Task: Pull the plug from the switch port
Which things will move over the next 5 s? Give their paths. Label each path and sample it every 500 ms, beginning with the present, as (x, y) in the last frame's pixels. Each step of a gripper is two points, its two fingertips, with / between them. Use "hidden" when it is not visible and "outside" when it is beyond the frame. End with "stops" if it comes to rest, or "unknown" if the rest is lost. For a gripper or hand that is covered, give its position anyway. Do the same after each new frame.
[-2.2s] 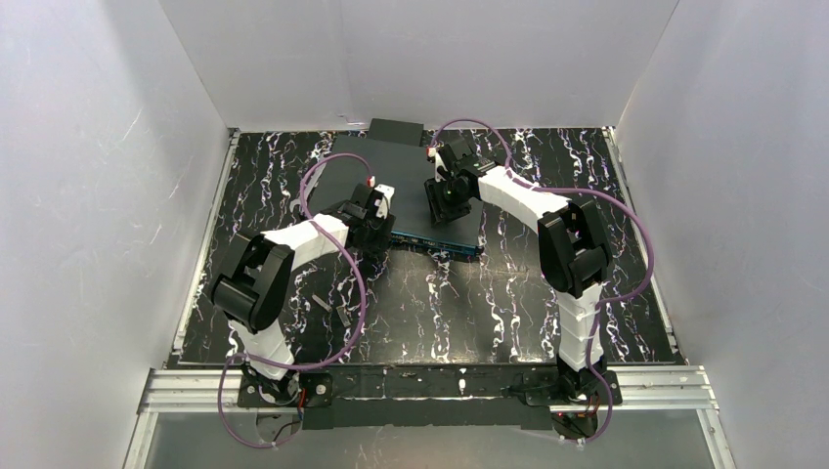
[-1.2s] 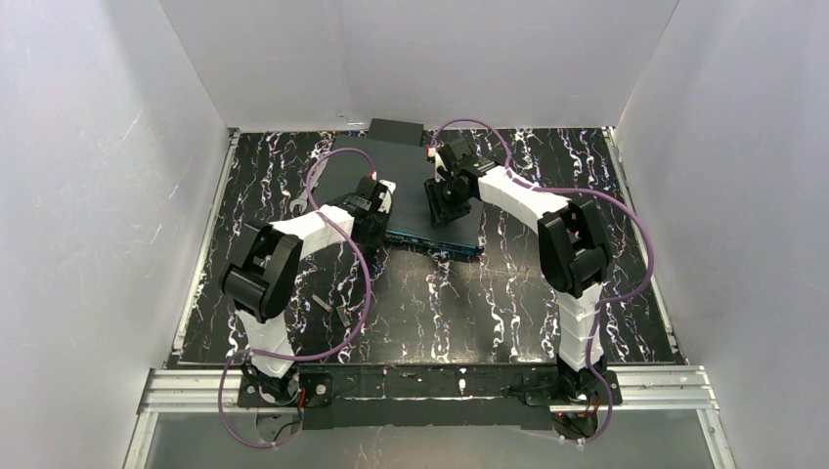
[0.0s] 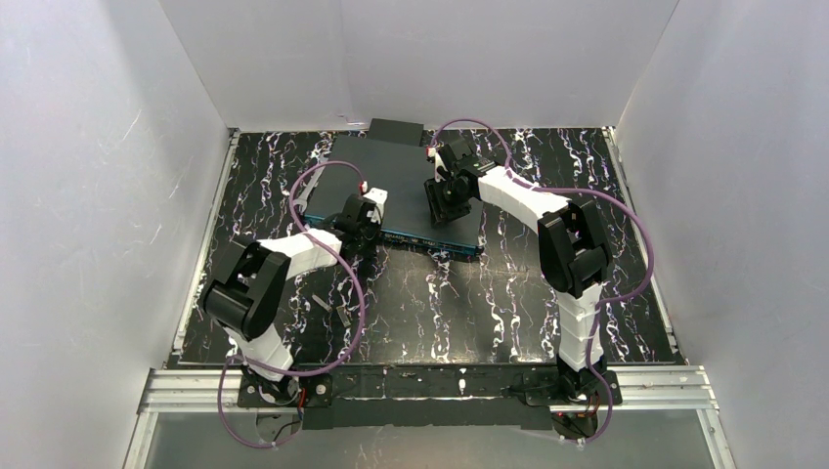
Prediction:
right gripper: (435, 225)/(452, 219) (437, 225)/(454, 220) (438, 225)/(456, 220) (439, 225)/(458, 221) (441, 225)/(459, 221) (442, 225)/(461, 222) (444, 225)/(463, 222) (445, 225)/(465, 223) stops

